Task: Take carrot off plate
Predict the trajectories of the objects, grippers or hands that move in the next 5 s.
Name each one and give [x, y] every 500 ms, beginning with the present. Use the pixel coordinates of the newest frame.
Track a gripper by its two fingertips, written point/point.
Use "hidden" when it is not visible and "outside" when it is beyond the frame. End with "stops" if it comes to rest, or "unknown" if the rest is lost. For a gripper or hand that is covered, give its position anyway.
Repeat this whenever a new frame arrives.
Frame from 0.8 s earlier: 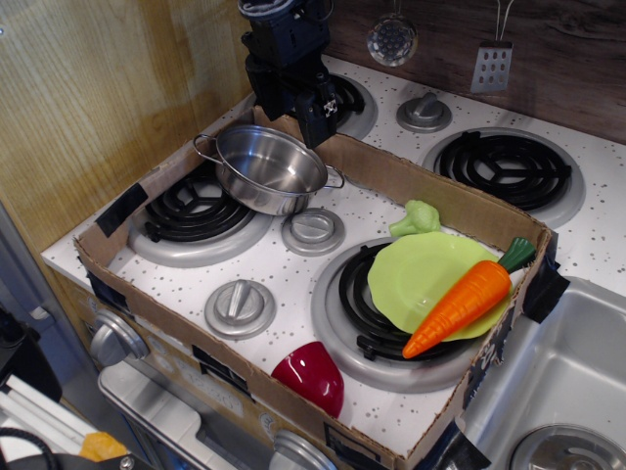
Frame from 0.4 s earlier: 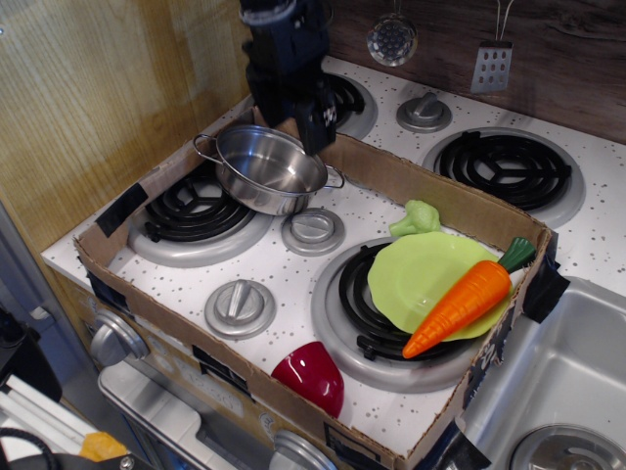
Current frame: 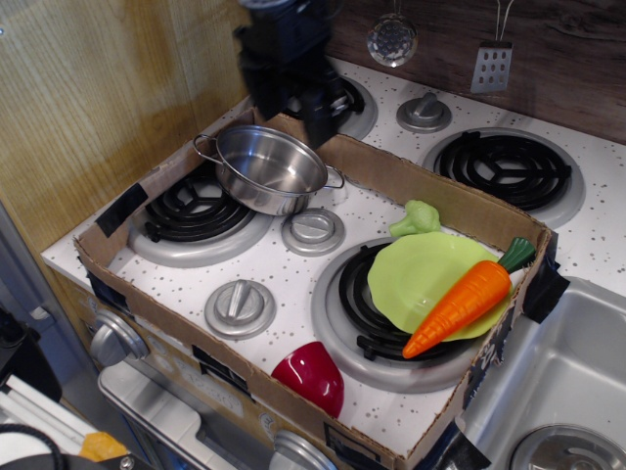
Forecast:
orange toy carrot: [469, 297] [469, 297] [469, 297] [469, 297] [469, 297] [464, 293] [456, 288] [453, 254] [370, 213] [297, 211] [264, 239]
black robot gripper: [268, 118]/[318, 146] [334, 149]/[400, 177] [415, 204]/[497, 239] [407, 237]/[484, 279] [412, 264]/[483, 311] [410, 284]/[481, 328] [420, 298]/[472, 328] [419, 273]/[471, 296] [343, 227]/[380, 250] [273, 226]/[296, 246] [237, 257]/[256, 276]

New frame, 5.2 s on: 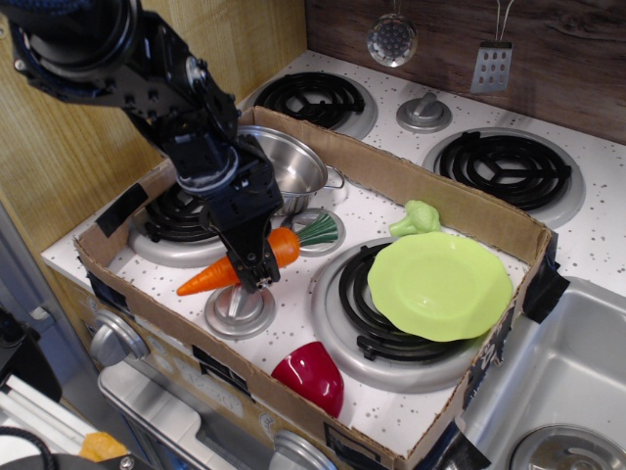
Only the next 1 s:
black robot gripper: [235, 271]/[254, 292] [220, 252]/[250, 288] [240, 199]/[276, 242]

